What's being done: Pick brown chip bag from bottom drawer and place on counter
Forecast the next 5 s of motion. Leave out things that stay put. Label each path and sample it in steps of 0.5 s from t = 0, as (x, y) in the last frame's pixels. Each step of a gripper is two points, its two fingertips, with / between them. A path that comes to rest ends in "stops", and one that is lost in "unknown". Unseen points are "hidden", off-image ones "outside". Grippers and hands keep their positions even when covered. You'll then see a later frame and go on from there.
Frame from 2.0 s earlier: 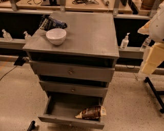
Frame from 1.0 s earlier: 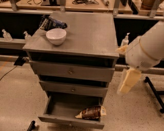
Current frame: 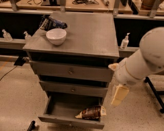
robot gripper: (108, 66)/(114, 106) (115, 84)/(120, 119) (114, 88)/(119, 121) (110, 92)/(116, 123) (102, 104)/(111, 130) (101, 105)/(109, 130) (99, 106)/(108, 130) (98, 105)/(103, 130) (96, 105)/(100, 128) (94, 106)/(96, 123) (93, 106)/(93, 118)

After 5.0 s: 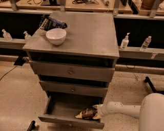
brown chip bag: (92, 113) (91, 113) (91, 113) (91, 112) (91, 112) (91, 109) (93, 111) (96, 106) (99, 96) (102, 81) (103, 70)
robot gripper: (93, 106)/(93, 118) (91, 107)/(92, 117) (90, 108)/(90, 116) (90, 109)/(90, 114) (92, 109)/(93, 113) (96, 106)/(96, 110) (99, 107)/(100, 112) (101, 102)/(102, 107) (103, 92)/(105, 97) (106, 75)/(107, 81) (109, 62)/(110, 69)

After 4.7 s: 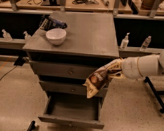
brown chip bag: (103, 76) (104, 67) (105, 58) (104, 49) (100, 41) (97, 36) (96, 37) (95, 38) (95, 40) stops
robot gripper: (107, 69)/(108, 75) (109, 59)/(110, 66) (111, 49)/(112, 56) (110, 39)/(112, 46) (105, 34)/(107, 39) (102, 32)/(102, 35) (101, 33)/(101, 36) (100, 33)/(100, 37) (101, 29)/(98, 42) (103, 22)/(98, 48) (110, 15)/(102, 52)

